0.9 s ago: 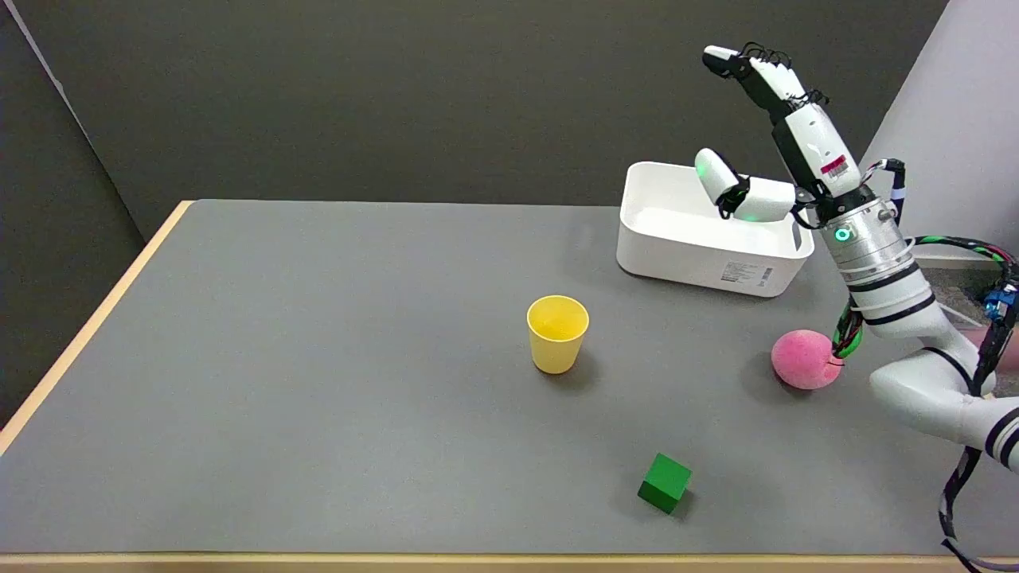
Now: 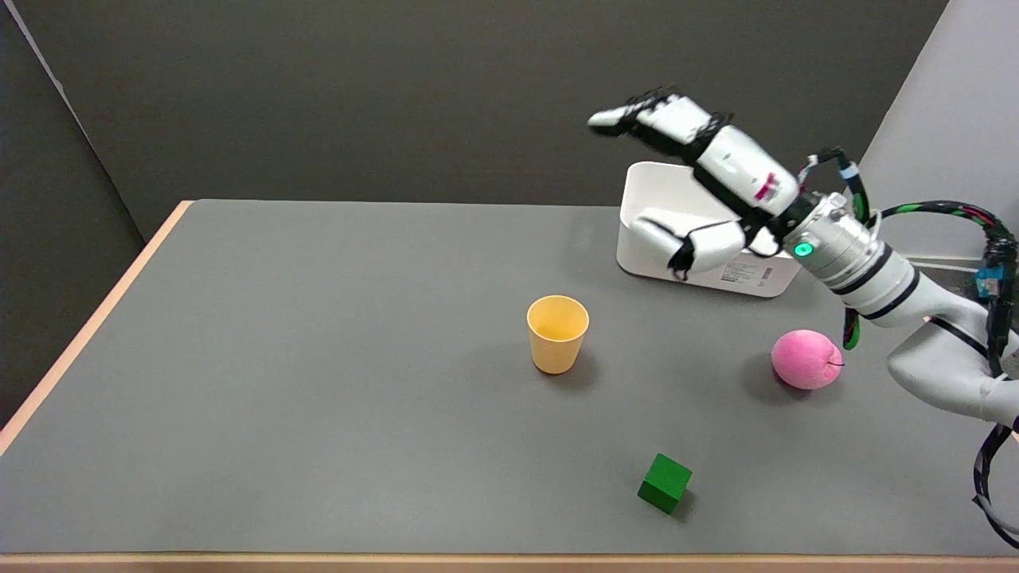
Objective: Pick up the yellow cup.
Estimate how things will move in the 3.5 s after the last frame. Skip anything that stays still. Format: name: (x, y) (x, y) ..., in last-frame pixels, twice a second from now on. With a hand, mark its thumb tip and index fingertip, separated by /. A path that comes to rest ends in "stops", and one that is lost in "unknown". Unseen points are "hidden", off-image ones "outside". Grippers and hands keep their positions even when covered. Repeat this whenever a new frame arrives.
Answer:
white five-fingered robot hand: (635, 224)/(591, 123) (611, 286)/(558, 197) (588, 348)/(526, 272) (577, 378)/(513, 313) (588, 368)/(531, 309) (594, 360)/(546, 308) (593, 348)/(557, 308) (592, 339)/(565, 307)

